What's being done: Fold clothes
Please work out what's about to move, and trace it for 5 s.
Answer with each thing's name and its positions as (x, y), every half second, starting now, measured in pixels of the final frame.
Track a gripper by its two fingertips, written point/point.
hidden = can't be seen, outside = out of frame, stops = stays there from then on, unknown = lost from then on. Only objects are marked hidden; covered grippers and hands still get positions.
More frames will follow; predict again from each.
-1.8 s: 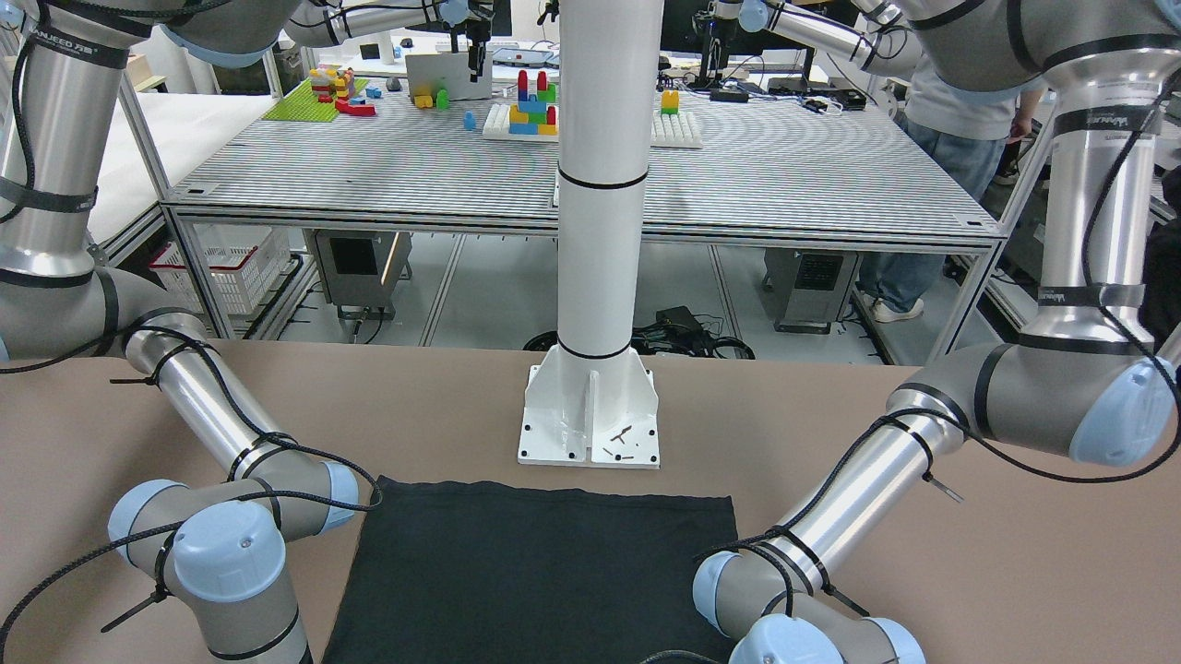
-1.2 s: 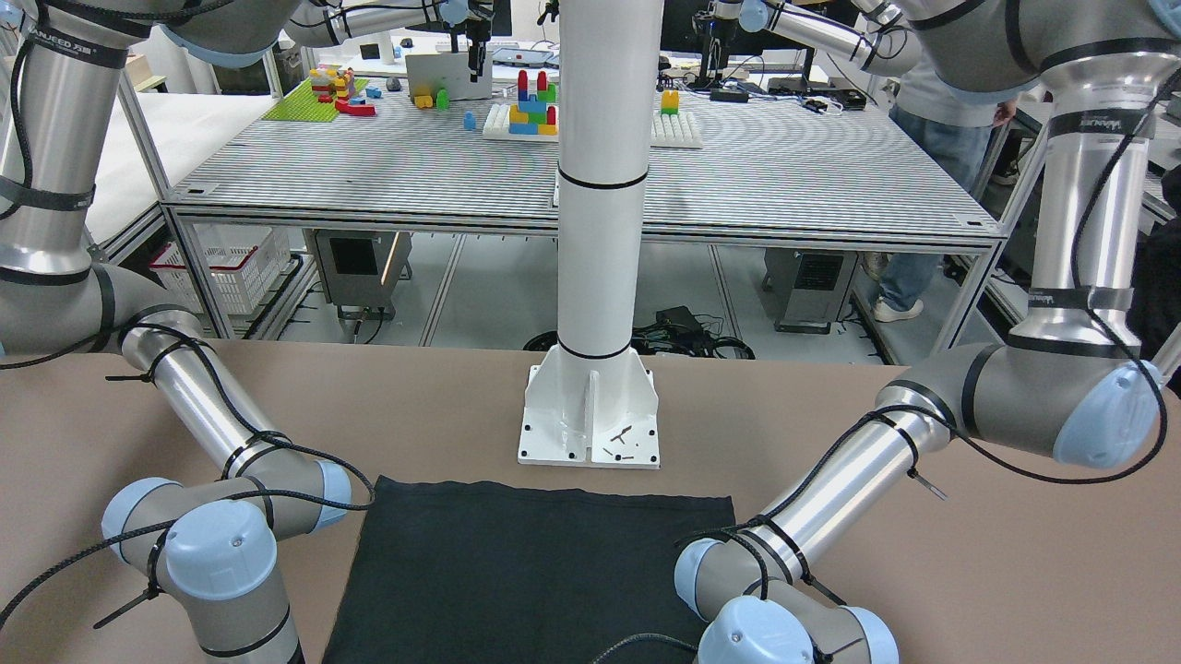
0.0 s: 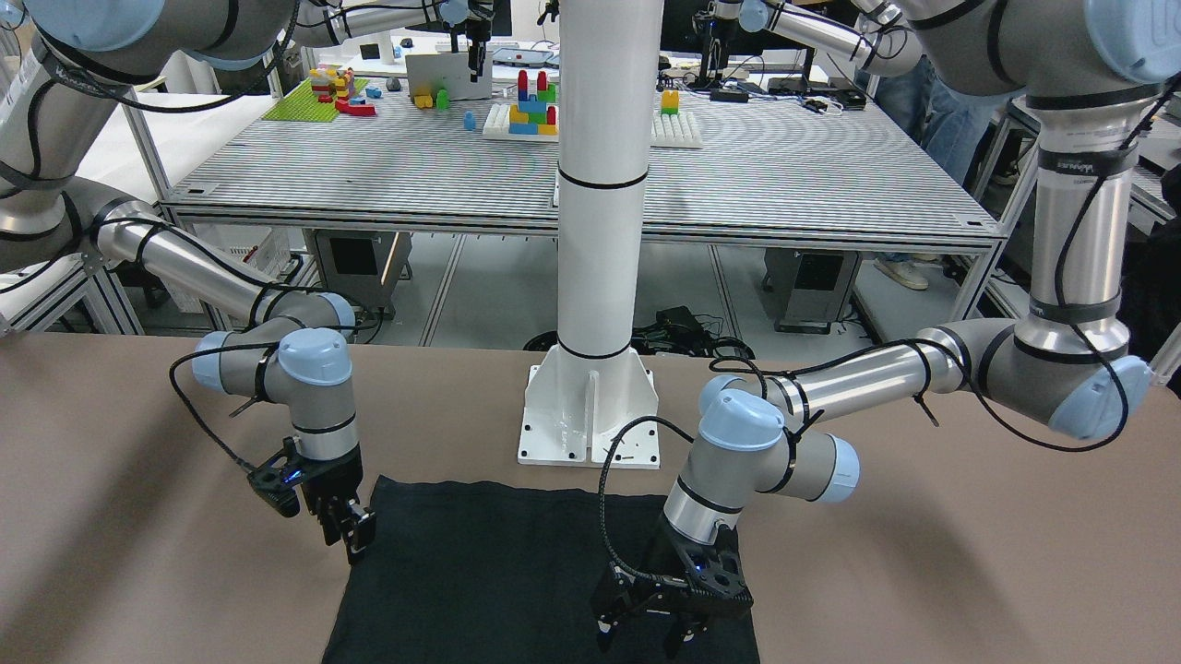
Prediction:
left gripper: (330, 544)/(354, 561) (350, 508)/(373, 520) (368, 476)/(389, 483) (372, 478)/(386, 483) (377, 476)/(387, 480) (382, 474)/(389, 476) (383, 473)/(390, 475) (384, 472)/(391, 474) (383, 473)/(390, 475) (382, 474)/(389, 476) (384, 464)/(391, 466)
right gripper: (603, 647)/(670, 657) (603, 647)/(670, 657) (603, 647)/(670, 657) (603, 647)/(670, 657) (639, 621)/(701, 627) (680, 591)/(735, 595) (708, 538)/(748, 539) (727, 500)/(754, 500) (727, 501)/(745, 501) (727, 502)/(735, 502) (730, 484)/(738, 484)

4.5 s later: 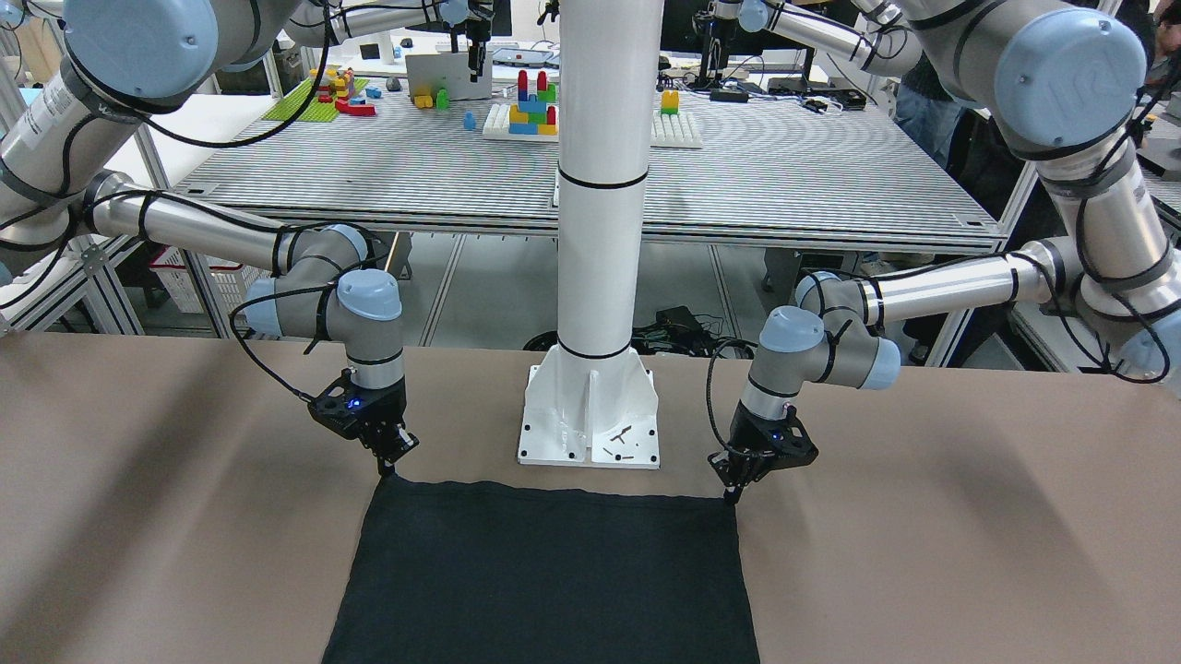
black garment: (546, 583) (550, 579) (555, 574) (552, 589) (544, 617) (531, 649) hidden hidden hidden hidden hidden
left gripper: (382, 474)/(389, 476) (384, 463)/(391, 465) (385, 452)/(393, 454) (358, 514)/(366, 516) (305, 594)/(316, 596) (240, 662)/(257, 662) outside outside outside outside outside
right gripper: (727, 502)/(734, 502) (730, 482)/(738, 482) (734, 462)/(741, 462) (729, 529)/(737, 530) (759, 607)/(771, 608) (823, 662)/(841, 662) outside outside outside outside outside

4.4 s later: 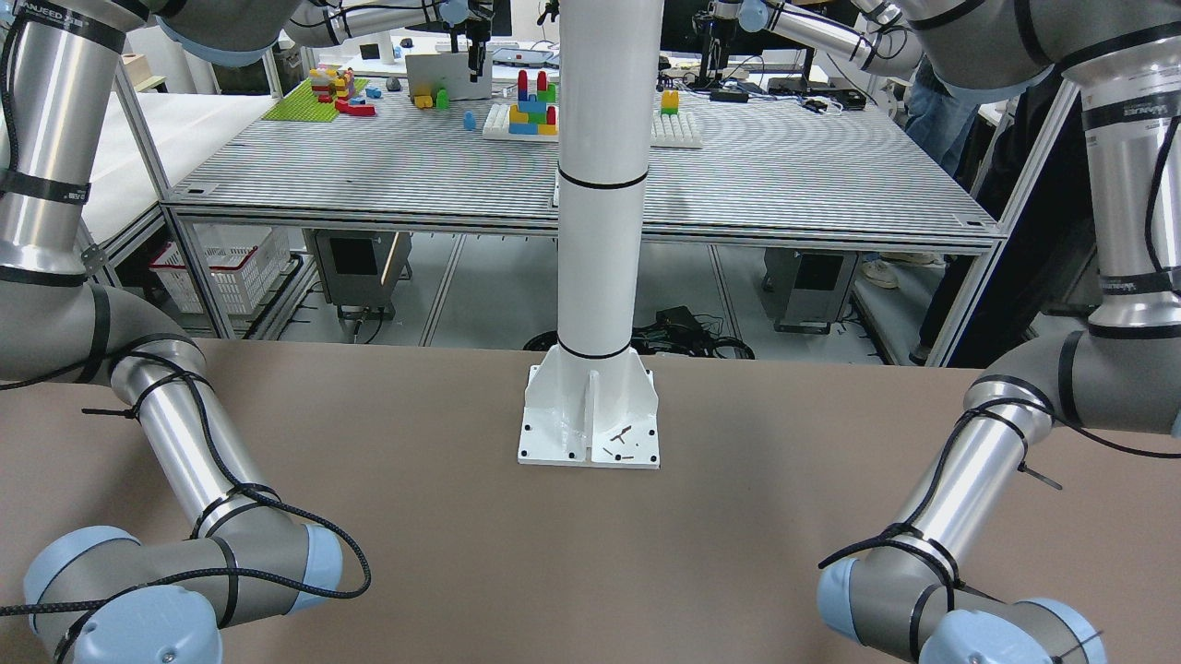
left gripper: outside outside outside outside outside outside outside (469, 409)/(480, 386) (466, 420)/(481, 403) (460, 439)/(483, 432) (455, 457)/(484, 462)

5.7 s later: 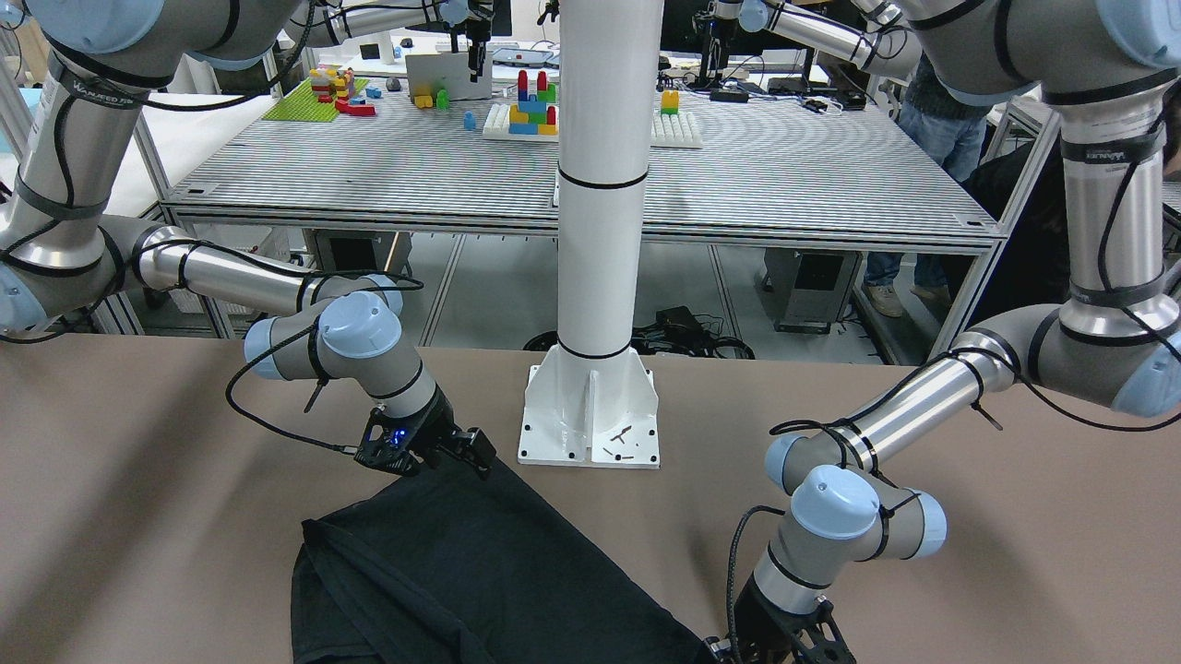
black garment: (467, 583) (467, 583) (467, 583) (467, 583) (499, 591) (536, 601) (572, 611) stops
left gripper: (452, 467)/(485, 478) (446, 468)/(485, 479) (440, 469)/(484, 480) (434, 470)/(484, 481) (426, 483)/(477, 495) (418, 498)/(469, 511) (410, 513)/(461, 526) (411, 523)/(463, 536) (433, 541)/(484, 552) (471, 565)/(519, 572) (493, 579)/(539, 583)

